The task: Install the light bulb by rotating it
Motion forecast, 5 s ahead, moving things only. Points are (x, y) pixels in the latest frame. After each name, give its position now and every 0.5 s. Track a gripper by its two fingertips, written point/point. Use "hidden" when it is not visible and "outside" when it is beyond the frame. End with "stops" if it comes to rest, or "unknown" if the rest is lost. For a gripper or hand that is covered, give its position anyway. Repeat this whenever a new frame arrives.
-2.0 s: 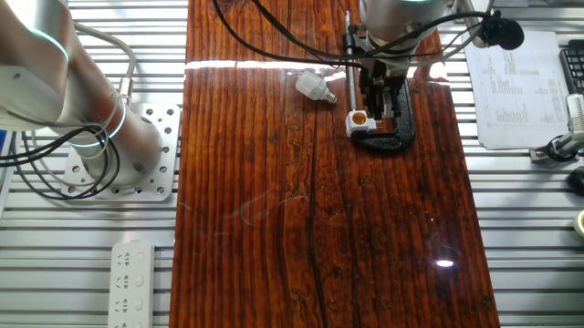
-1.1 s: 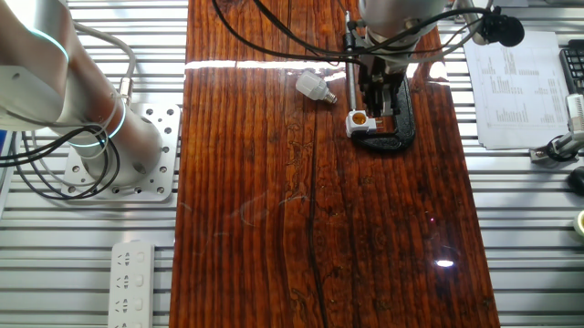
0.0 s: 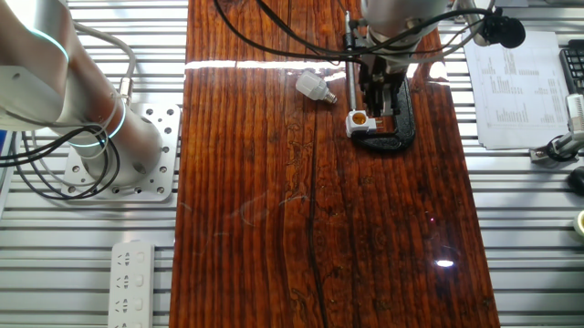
gripper: (372, 112)/(372, 112) (372, 112)/(372, 112) (371, 107)/(371, 107) (369, 90)/(369, 90) (369, 90)/(369, 90) (367, 91)/(367, 91) (368, 91)/(368, 91) (352, 85)/(352, 85) (344, 69)/(347, 78) (344, 72)/(345, 75) (340, 65)/(344, 78)

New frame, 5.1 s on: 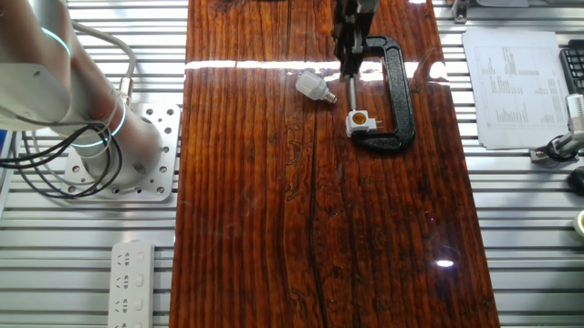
gripper: (338, 58)/(343, 78) (332, 54)/(336, 75) (329, 55)/(332, 75) (329, 58)/(332, 74) (320, 58)/(322, 77) (316, 59)/(319, 85) (314, 65)/(317, 87) (314, 67)/(317, 89) (313, 66)/(316, 91) (314, 67)/(316, 89) (313, 74)/(315, 93)

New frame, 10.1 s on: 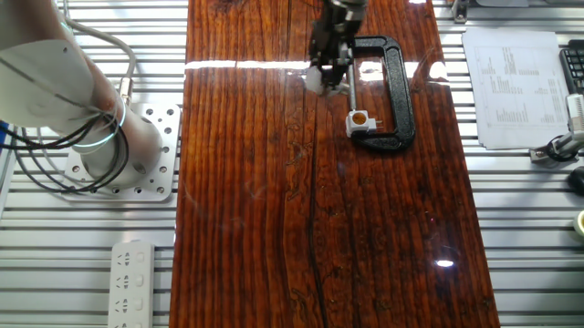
small white light bulb: (325, 82) (338, 87) (345, 98) (347, 106) (349, 112) stops
gripper: (314, 76)/(321, 93) (330, 80)/(342, 98) (335, 93)/(350, 111) (336, 103)/(352, 120) (336, 108)/(353, 124) stops

